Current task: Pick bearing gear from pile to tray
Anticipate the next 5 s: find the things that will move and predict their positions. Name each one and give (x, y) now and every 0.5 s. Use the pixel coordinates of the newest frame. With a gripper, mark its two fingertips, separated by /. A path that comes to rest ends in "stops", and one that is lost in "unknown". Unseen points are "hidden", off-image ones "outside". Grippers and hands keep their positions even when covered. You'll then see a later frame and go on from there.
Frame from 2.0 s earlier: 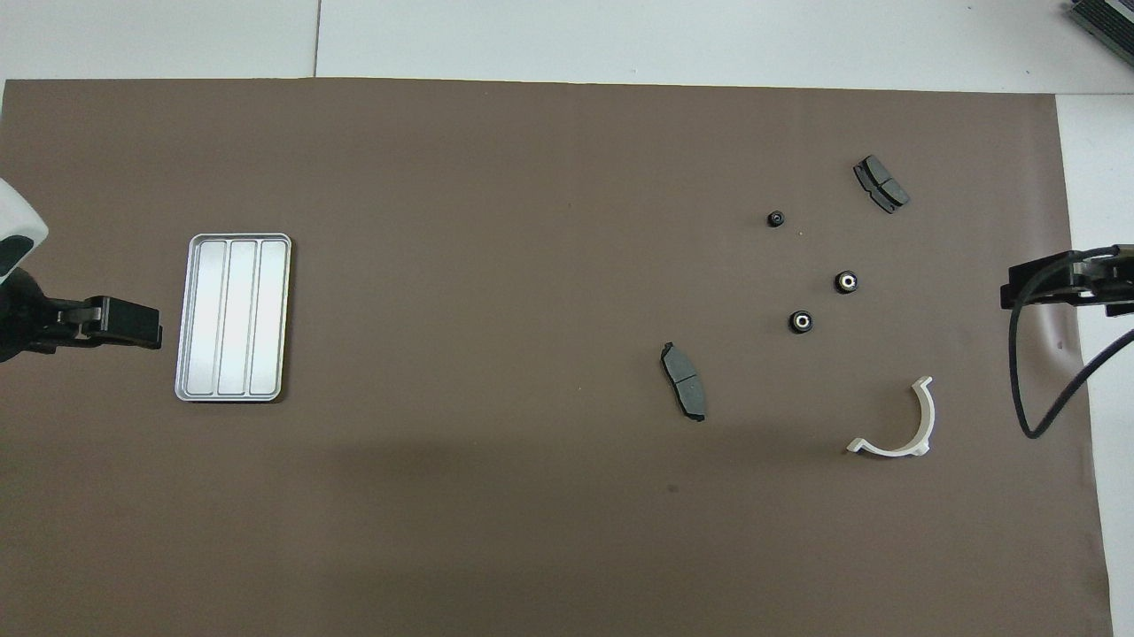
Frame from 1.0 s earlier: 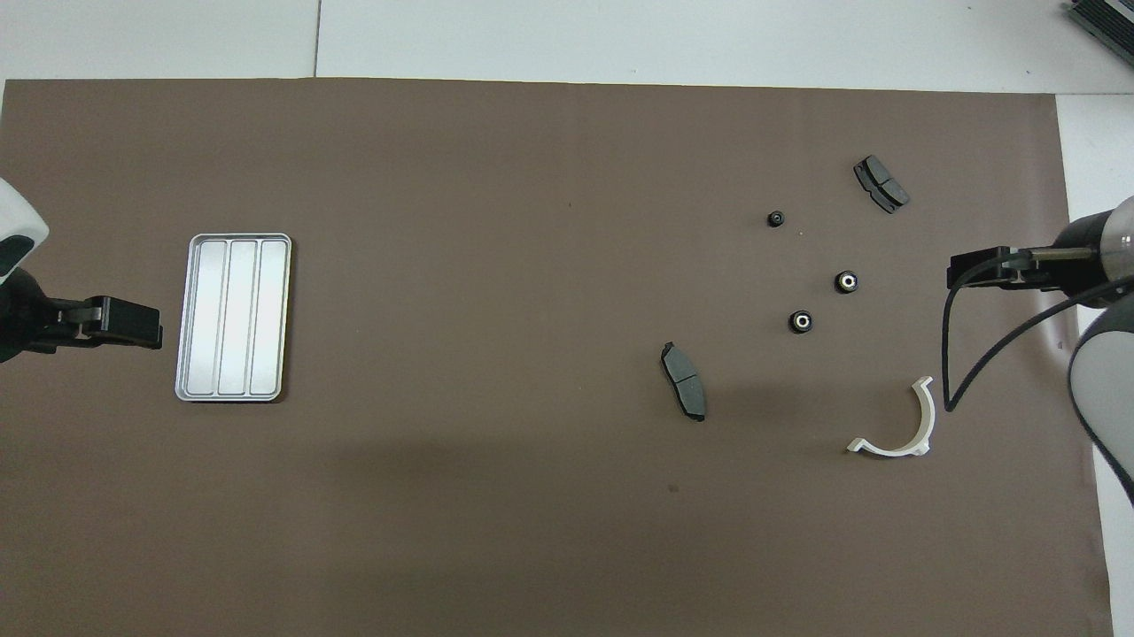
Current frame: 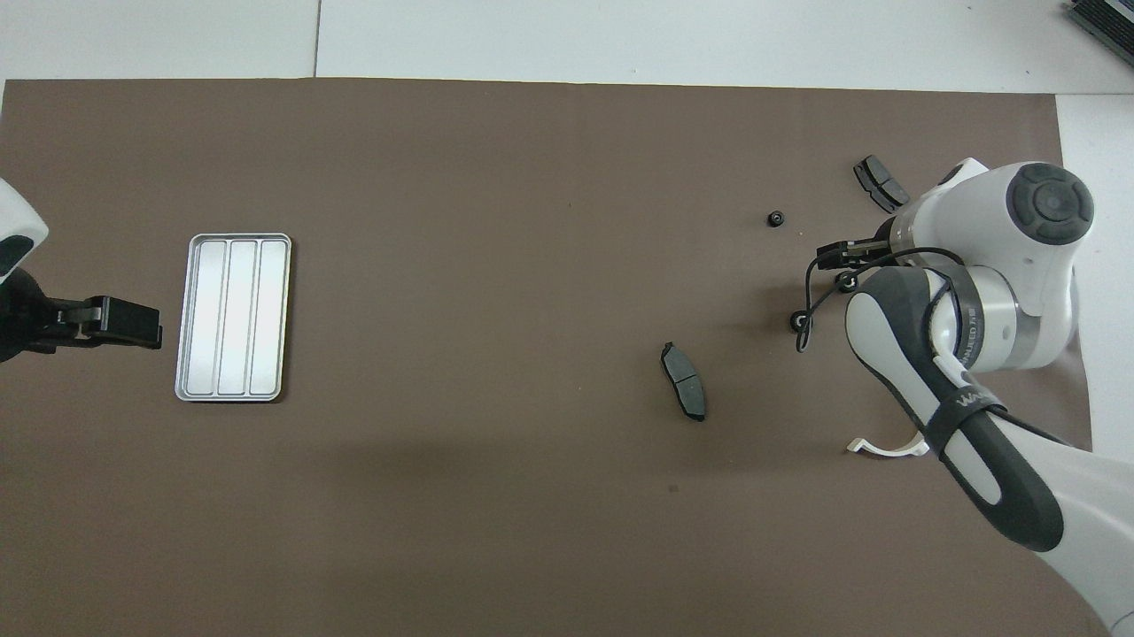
robot's left gripper: (150, 335)/(49, 340) (150, 335)/(49, 340) (150, 335)/(49, 340) (150, 335)/(49, 340) (150, 335)/(49, 340) (150, 335)/(49, 340) (127, 334)/(25, 344) (100, 337)/outside (101, 340)/(0, 355) (105, 343)/(5, 357) (123, 338)/(27, 358)
robot's right gripper: (892, 256)/(828, 260) (882, 264)/(820, 268) (876, 281)/(828, 284) (871, 284)/(830, 286) (861, 286)/(836, 286) (861, 280)/(839, 280) (801, 258)/(776, 254) (631, 281)/(607, 274) (522, 325)/(500, 318) (496, 337)/(474, 331) (513, 338)/(469, 327)

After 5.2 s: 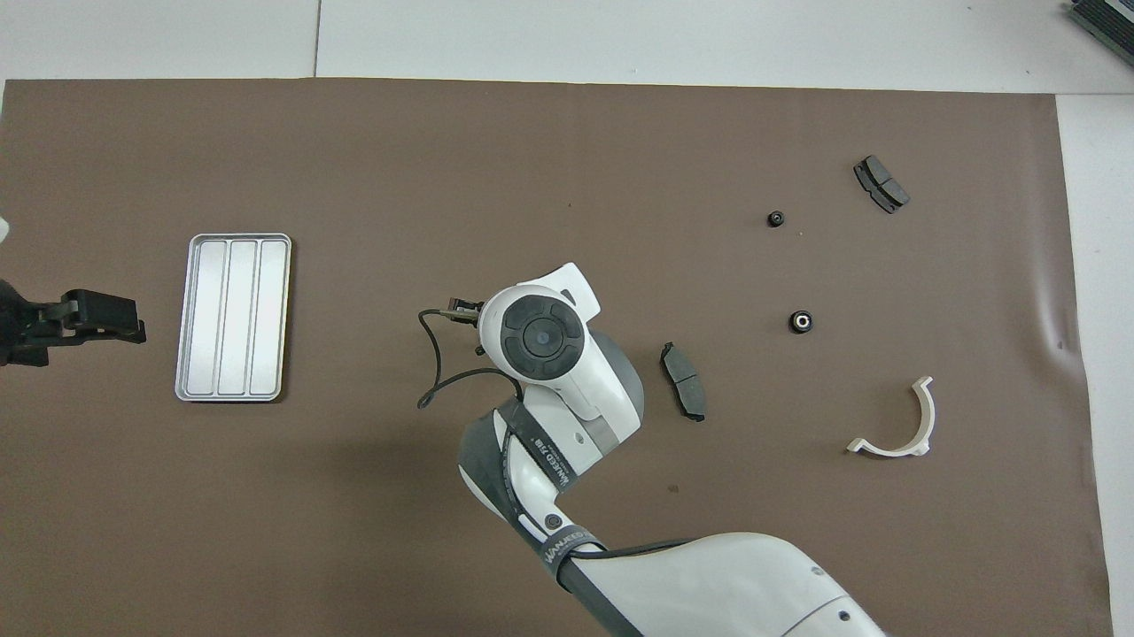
robot's left gripper: (133, 330)/(40, 353) (285, 295)/(206, 325) (377, 276)/(307, 302) (476, 291)/(415, 314) (513, 310)/(455, 332) (524, 333)/(469, 354) (518, 333)/(474, 350) (513, 331)/(478, 345) (505, 332)/(484, 340) (498, 321)/(477, 330) (414, 281)/(391, 289)
robot's right gripper: (534, 324)/(475, 310) (698, 255)/(631, 243) (805, 266)/(742, 274) (834, 306)/(777, 320) (825, 321)/(780, 332) (824, 314)/(781, 325) (818, 320)/(784, 329) (808, 320)/(787, 325) (818, 294)/(796, 297) (830, 258)/(806, 257) (779, 226)/(755, 220)

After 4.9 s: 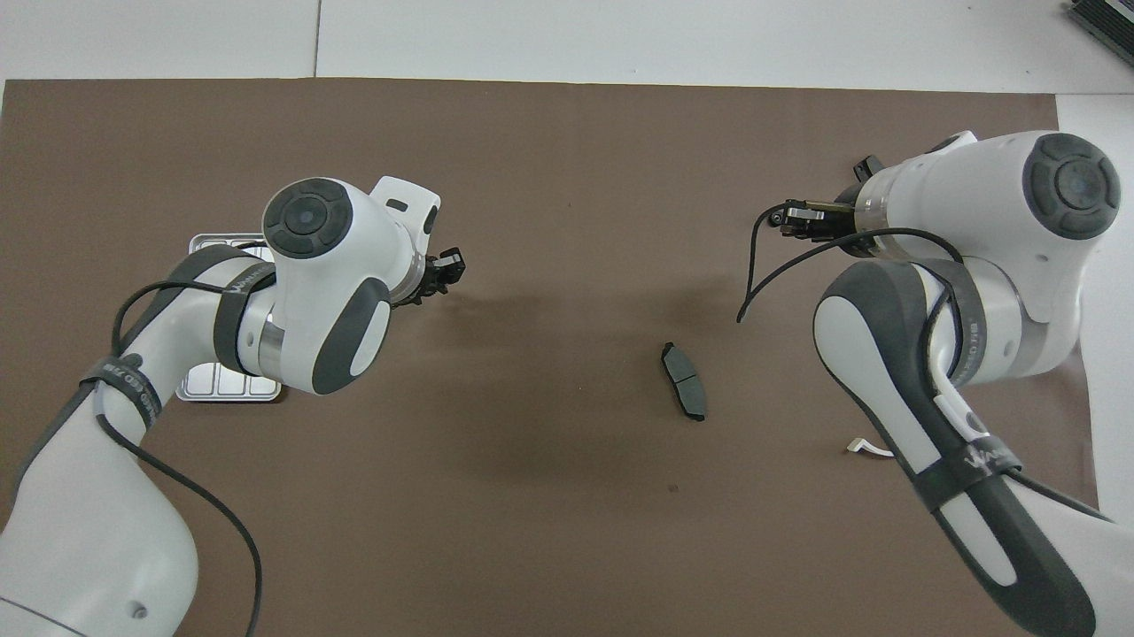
robot's left gripper: (438, 283)/(417, 293) (350, 279)/(326, 283) (281, 283)/(258, 282) (265, 306)/(242, 305) (275, 304)/(233, 301) (284, 281)/(220, 278) (366, 273)/(303, 281) (438, 273)/(380, 290) (490, 280)/(436, 301) (505, 291)/(453, 310) (509, 286)/(460, 305)
robot's right gripper: (810, 231)/(785, 226) (680, 218)/(658, 208) (573, 221)/(551, 210) (522, 258)/(501, 248) (501, 300)/(480, 292) (545, 285)/(487, 268) (682, 217)/(617, 201) (830, 192)/(765, 191) (813, 209)/(753, 212) (789, 214)/(751, 216) (782, 215)/(758, 217)

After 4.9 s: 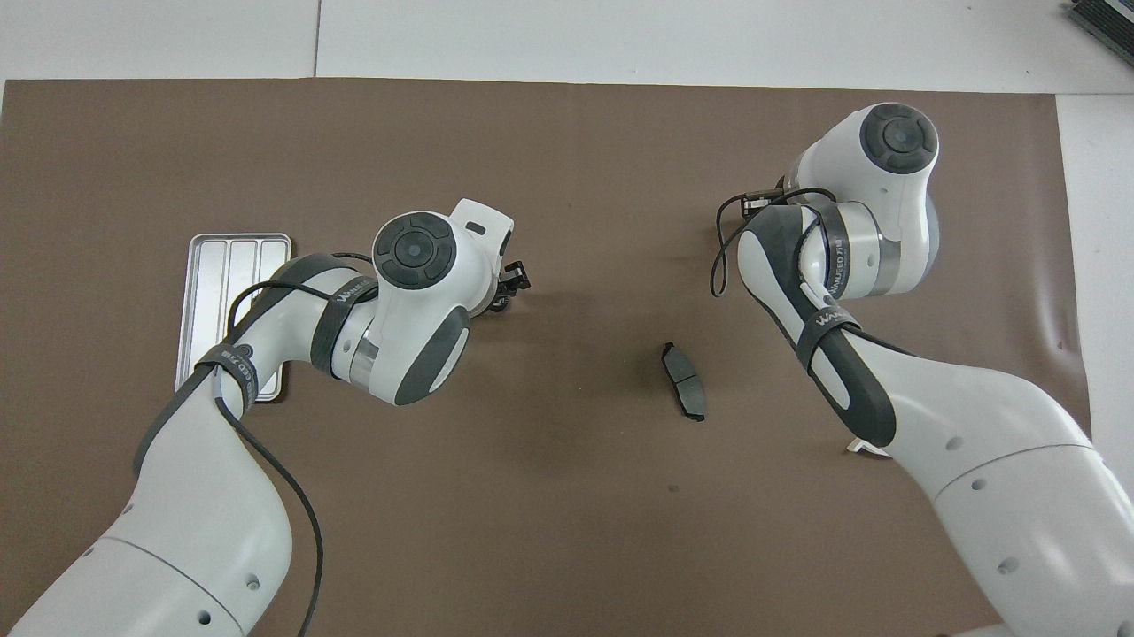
black bearing gear: (496, 301) hidden hidden hidden hidden hidden hidden hidden hidden hidden (236, 294)
robot's left gripper: (508, 287)/(459, 305) (513, 288)/(466, 306) (525, 283)/(478, 298) (519, 289)/(484, 300) (511, 289)/(487, 297) (500, 283)/(479, 291) (424, 245)/(402, 254) (317, 253)/(292, 255) (235, 271)/(211, 269) (239, 289)/(217, 286) (261, 273)/(201, 267)
robot's right gripper: (781, 215)/(758, 217) (782, 219)/(757, 220) (776, 219)/(761, 220) (780, 219)/(765, 220) (786, 216)/(771, 217) (746, 221)/(730, 219) (650, 245)/(634, 241) (522, 289)/(507, 283) (515, 301)/(485, 288) (586, 263)/(527, 242) (765, 196)/(700, 185)

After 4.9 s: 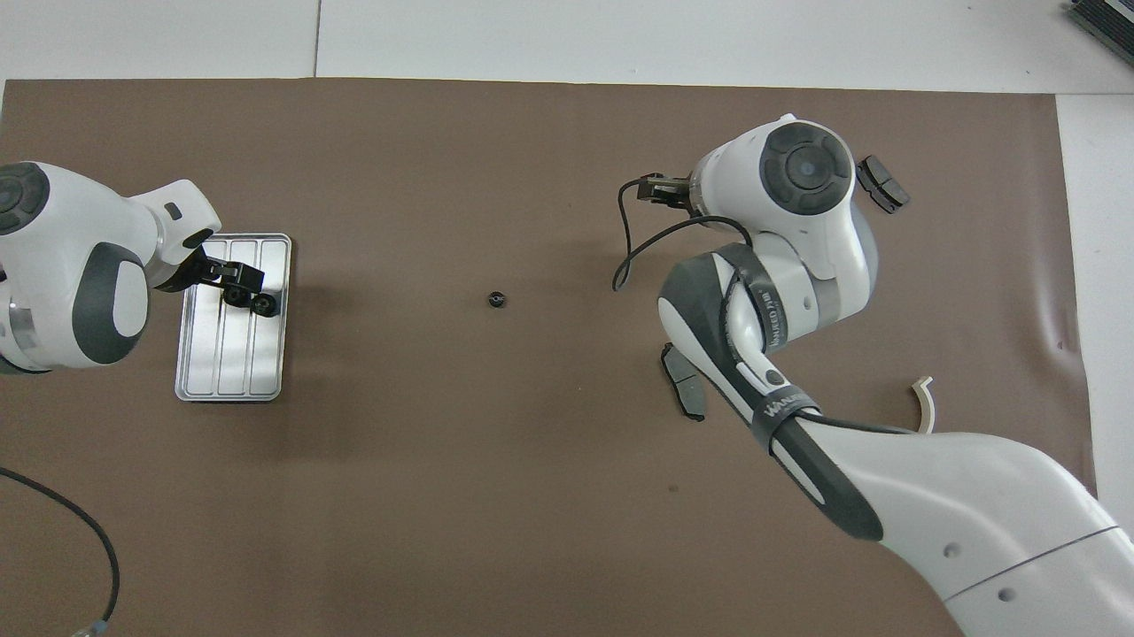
robot's left gripper: (252, 282)/(196, 274) (370, 254)/(309, 256) (467, 280)/(411, 281) (494, 284)/(447, 284) (513, 294)/(469, 292) (515, 295)/(478, 294) (513, 298)/(483, 296) (507, 298)/(488, 297) (505, 298)/(490, 297) (451, 265)/(436, 265) (316, 258)/(300, 257)
robot's right gripper: (728, 204)/(664, 193) (841, 201)/(769, 185) (954, 210)/(871, 195) (1086, 255)/(989, 244) (1127, 302)/(1026, 290) (1123, 303)/(1023, 291) stops

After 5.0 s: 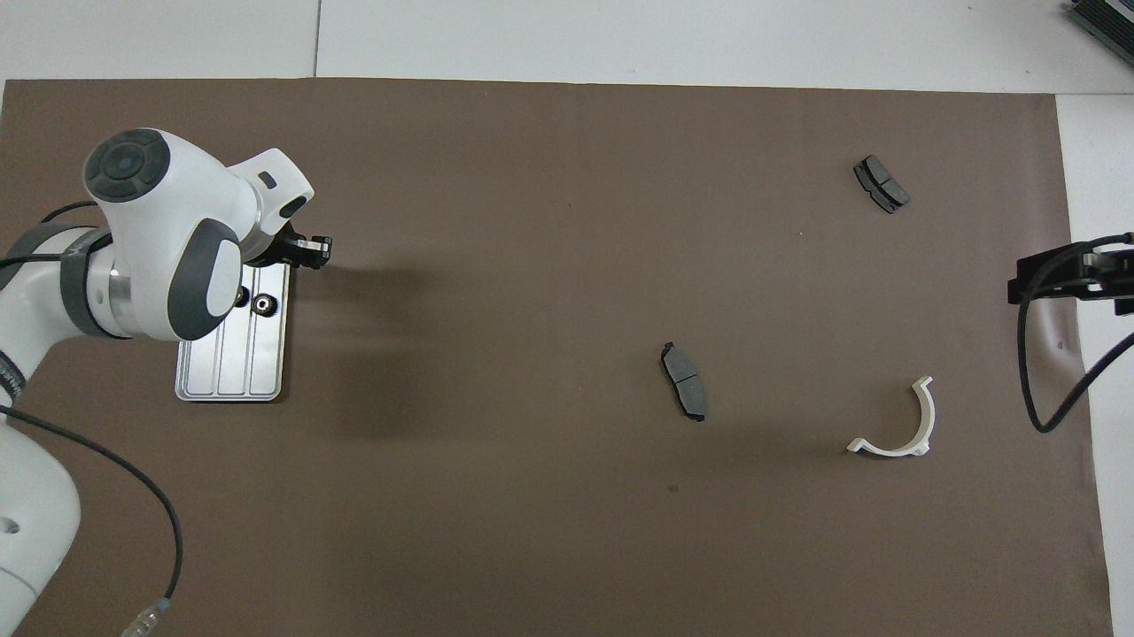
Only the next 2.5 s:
robot's left gripper: (310, 259)/(294, 258) (229, 307)/(213, 303) (229, 330)/(206, 325) (215, 322)/(150, 305) (153, 301)/(69, 287) (113, 309)/(17, 301)

